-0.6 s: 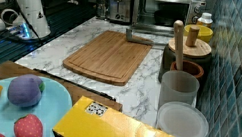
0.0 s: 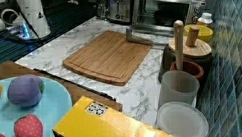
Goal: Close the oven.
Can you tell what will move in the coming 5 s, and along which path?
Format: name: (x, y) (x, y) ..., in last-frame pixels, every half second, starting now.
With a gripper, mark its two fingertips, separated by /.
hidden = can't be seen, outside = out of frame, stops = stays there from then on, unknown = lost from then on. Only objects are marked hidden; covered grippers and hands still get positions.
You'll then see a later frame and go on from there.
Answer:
robot gripper: outside outside outside outside (150, 36)/(148, 33) (151, 41)/(149, 38) (152, 42)/(150, 39) (153, 44)/(151, 41) (154, 45)/(152, 42) (154, 43)/(152, 41) (155, 37)/(153, 36)

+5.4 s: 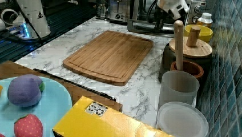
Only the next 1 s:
toaster oven door: (157, 28) (159, 22) (160, 16)

